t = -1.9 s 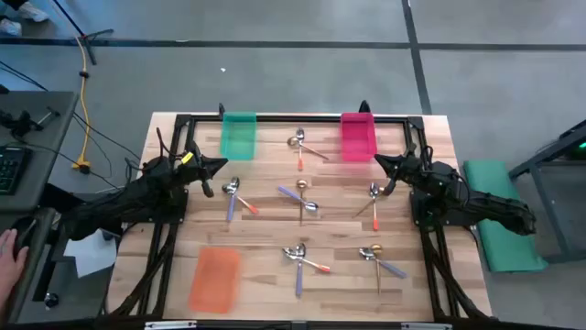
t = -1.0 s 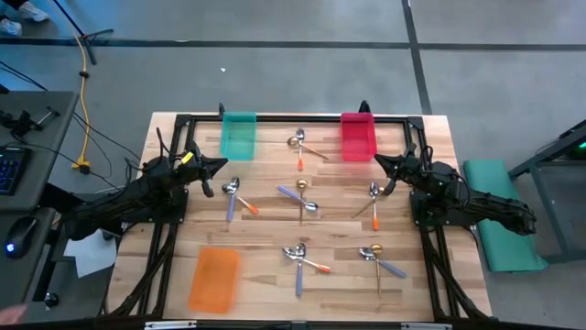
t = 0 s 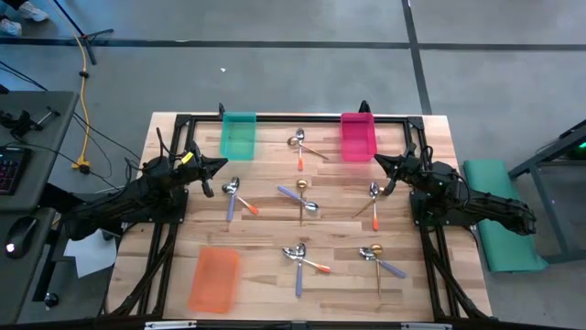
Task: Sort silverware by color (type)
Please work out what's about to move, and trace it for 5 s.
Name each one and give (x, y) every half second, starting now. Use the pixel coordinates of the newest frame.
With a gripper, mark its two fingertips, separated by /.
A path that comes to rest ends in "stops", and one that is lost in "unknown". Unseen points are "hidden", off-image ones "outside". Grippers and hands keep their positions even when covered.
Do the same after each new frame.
robot's right gripper: (374, 156)/(374, 156) (374, 157)/(374, 157) (379, 154)/(379, 154) (364, 174)/(364, 174) (336, 192)/(336, 192) (308, 220)/(308, 219) (305, 263)/(306, 254) (306, 264)/(309, 256) (306, 262)/(309, 254) stops

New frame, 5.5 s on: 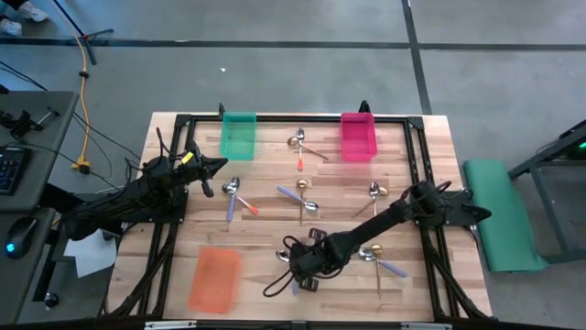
orange-handled spoon: (299, 261) (308, 244) (347, 147) (360, 130) (360, 129) (360, 133) (360, 136) stops
robot's right gripper: (303, 261)/(303, 261) (315, 227)/(315, 227) (347, 163)/(347, 163) (358, 132)/(358, 132) (360, 131)/(360, 131) (361, 135)/(361, 135) (362, 139)/(362, 139) (360, 139)/(364, 136) (355, 131)/(355, 131) (355, 128)/(355, 128) (351, 132)/(352, 132)

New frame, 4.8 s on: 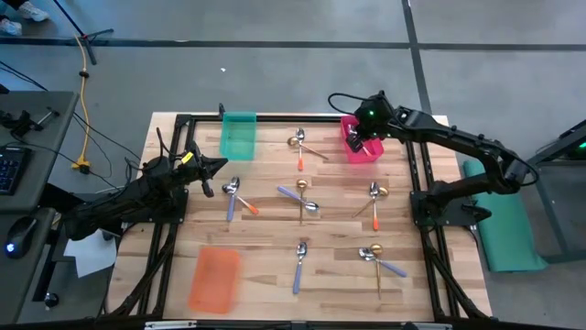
robot's right gripper: (354, 129)/(355, 128) (334, 151)/(334, 150) (319, 172)/(320, 172) (306, 172)/(306, 172) (285, 182)/(285, 182) (280, 166)/(280, 166) (289, 152)/(289, 152) (308, 140)/(309, 138) (311, 153)/(315, 148) (315, 154)/(317, 152) (317, 154)/(317, 154)

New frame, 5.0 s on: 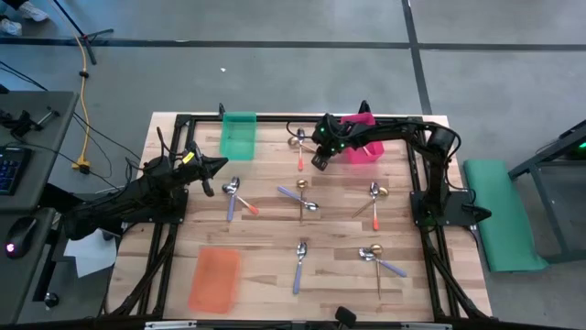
gold spoon: (305, 148) (303, 146) (297, 147) (275, 182) (248, 199) (238, 186) (238, 175) (238, 175) (240, 177) (244, 181) (232, 213)
robot's left gripper: (228, 159)/(228, 159) (228, 162)/(228, 162) (228, 162)/(228, 162) (229, 162)/(229, 162) (235, 180)/(234, 183) (225, 173)/(222, 184) (239, 168)/(238, 181) (242, 167)/(240, 178) (241, 176)/(241, 176) (248, 179)/(248, 179) (243, 195)/(243, 195)
robot's right gripper: (317, 154)/(317, 154) (314, 152)/(314, 152) (308, 155)/(308, 155) (290, 187)/(290, 186) (264, 206)/(264, 206) (255, 189)/(255, 189) (255, 179)/(255, 179) (255, 179)/(255, 179) (255, 181)/(255, 181) (266, 180)/(266, 176) (280, 175)/(280, 174)

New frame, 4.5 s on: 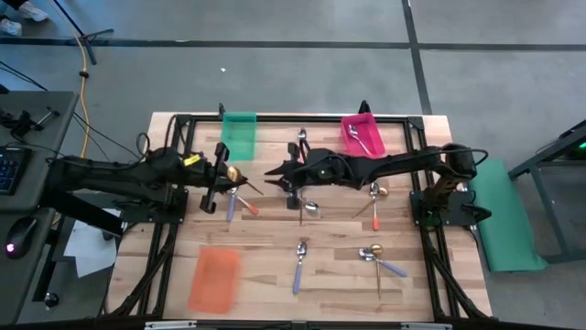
gold spoon: (244, 181) (232, 213) (221, 245) (215, 267) (215, 276) stops
robot's left gripper: (248, 179)/(248, 179) (243, 195)/(243, 195) (232, 233)/(232, 233) (227, 260)/(227, 260) (220, 273)/(220, 273) (219, 274)/(219, 274) (221, 274)/(223, 277) (226, 266)/(227, 270) (254, 241)/(254, 241) (267, 214)/(267, 214) (272, 192)/(272, 194)
robot's right gripper: (266, 180)/(266, 176) (280, 175)/(280, 174) (290, 166)/(290, 166) (290, 170)/(290, 170) (289, 176)/(289, 176) (289, 178)/(289, 178) (289, 179)/(289, 179) (290, 180)/(290, 180) (298, 188)/(298, 187) (299, 193)/(301, 187) (308, 191)/(308, 189)

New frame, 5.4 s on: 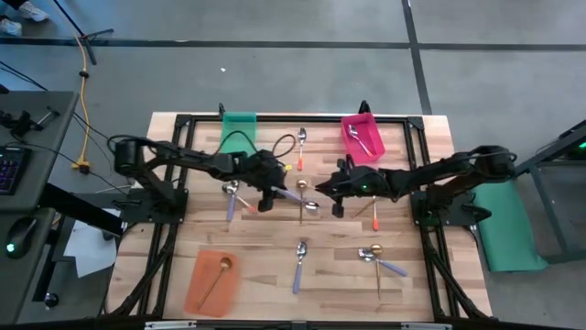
blue-handled spoon: (299, 199) (299, 198) (298, 193) (289, 179) (262, 160) (246, 147) (243, 141) (236, 135) (237, 138) (240, 141) (241, 140)
robot's left gripper: (286, 190)/(285, 197) (289, 190)/(288, 197) (286, 192)/(285, 195) (275, 176)/(275, 179) (244, 158)/(246, 161) (233, 154)/(235, 156) (242, 147)/(244, 149) (227, 146)/(230, 148) (227, 145)/(230, 147) (227, 141)/(233, 145) (249, 152)/(250, 154)

